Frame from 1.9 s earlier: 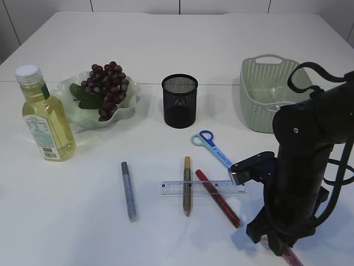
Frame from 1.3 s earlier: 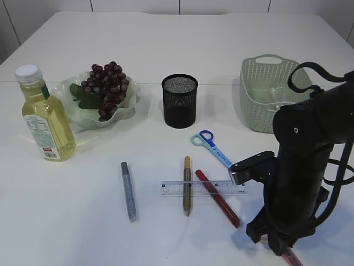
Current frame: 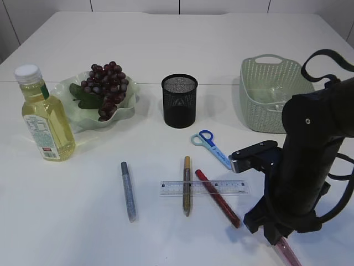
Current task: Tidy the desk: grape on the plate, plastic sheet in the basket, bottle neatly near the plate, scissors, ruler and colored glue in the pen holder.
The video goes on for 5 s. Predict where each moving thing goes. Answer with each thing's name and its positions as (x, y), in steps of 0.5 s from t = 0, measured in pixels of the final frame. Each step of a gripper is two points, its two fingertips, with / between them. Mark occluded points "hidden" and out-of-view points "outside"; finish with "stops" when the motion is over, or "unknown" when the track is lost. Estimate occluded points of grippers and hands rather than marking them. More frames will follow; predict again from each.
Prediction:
pink scissors: (275, 236) (273, 230) (271, 233) (271, 233) (271, 233) (271, 233) (271, 233) (271, 234) (278, 241) (282, 240) (260, 188)
robot's right gripper: (271, 241)/(280, 235) (267, 232)/(277, 226) (265, 235)/(275, 229) (265, 236)/(275, 230) (265, 236)/(275, 230) (265, 236)/(275, 230) (266, 236)/(274, 231) (265, 236)/(274, 230) (273, 244)/(282, 238) (281, 248)/(290, 243) (257, 194)/(266, 189)

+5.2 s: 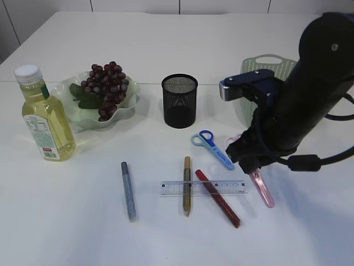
pink scissors: (251, 167) (231, 127) (213, 94) (195, 64) (180, 41) (177, 48) (176, 54) (176, 75) (178, 99) (182, 98) (185, 98)
robot's right gripper: (245, 170)/(254, 165) (226, 128)/(234, 124) (209, 79)/(218, 75) (189, 46)/(198, 44) (175, 42)/(183, 40) (173, 50)/(180, 48) (172, 53)/(180, 50) (172, 57)/(180, 54) (169, 61)/(183, 57) (171, 58)/(185, 53) (180, 70)/(195, 66)

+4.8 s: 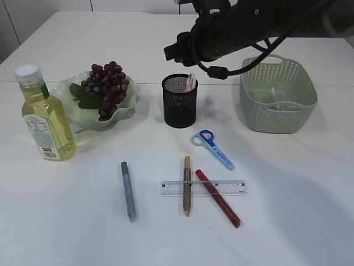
robot's right gripper: (175, 55)/(191, 51) (183, 73)/(199, 69) (203, 95)/(219, 90) (206, 115)/(221, 109) (208, 132)/(222, 127) (206, 146)/(220, 141) (207, 147)/(220, 142) (213, 146)/(226, 141) (208, 148)/(221, 143) (208, 148)/(221, 143) (208, 151)/(221, 146)

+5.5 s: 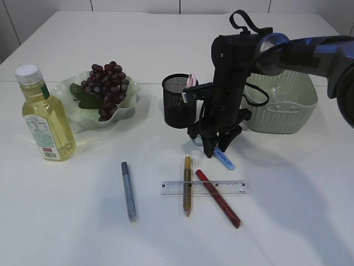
blue scissors: (213, 149) (213, 150) (212, 150) (213, 147) (214, 139) (219, 132) (221, 113) (213, 78) (202, 35) (189, 22) (180, 32)
robot's right gripper: (208, 154)/(221, 148) (210, 153)/(219, 149) (211, 153)/(218, 150) (211, 152)/(218, 150) (213, 145)/(219, 142) (215, 134)/(223, 131) (222, 119)/(230, 116) (213, 88)/(221, 86) (198, 41)/(206, 39) (186, 24)/(194, 22) (177, 38)/(185, 35)

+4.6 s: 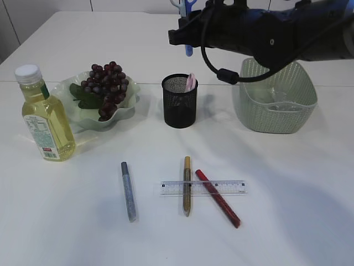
blue scissors: (186, 21) (179, 34) (175, 44) (174, 56) (174, 59) (176, 70) (181, 99) (182, 99) (182, 99) (182, 99) hidden
robot's right gripper: (183, 24)/(192, 21) (176, 43)/(184, 40) (172, 52)/(180, 49) (171, 62)/(178, 59) (171, 62)/(178, 60) (170, 64)/(179, 61) (169, 65)/(180, 62) (179, 61)/(191, 58) (200, 87)/(214, 84) (225, 128)/(244, 121) (213, 146)/(230, 134)

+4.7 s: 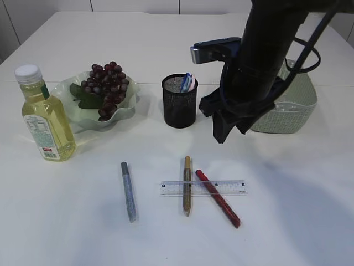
robot's right gripper: (219, 137)/(239, 129) (214, 147)/(228, 132) (213, 151)/(218, 133) (181, 198)/(182, 174) (166, 203)/(165, 178) (170, 196)/(169, 172) (170, 194)/(169, 171) (173, 200)/(172, 178) stops

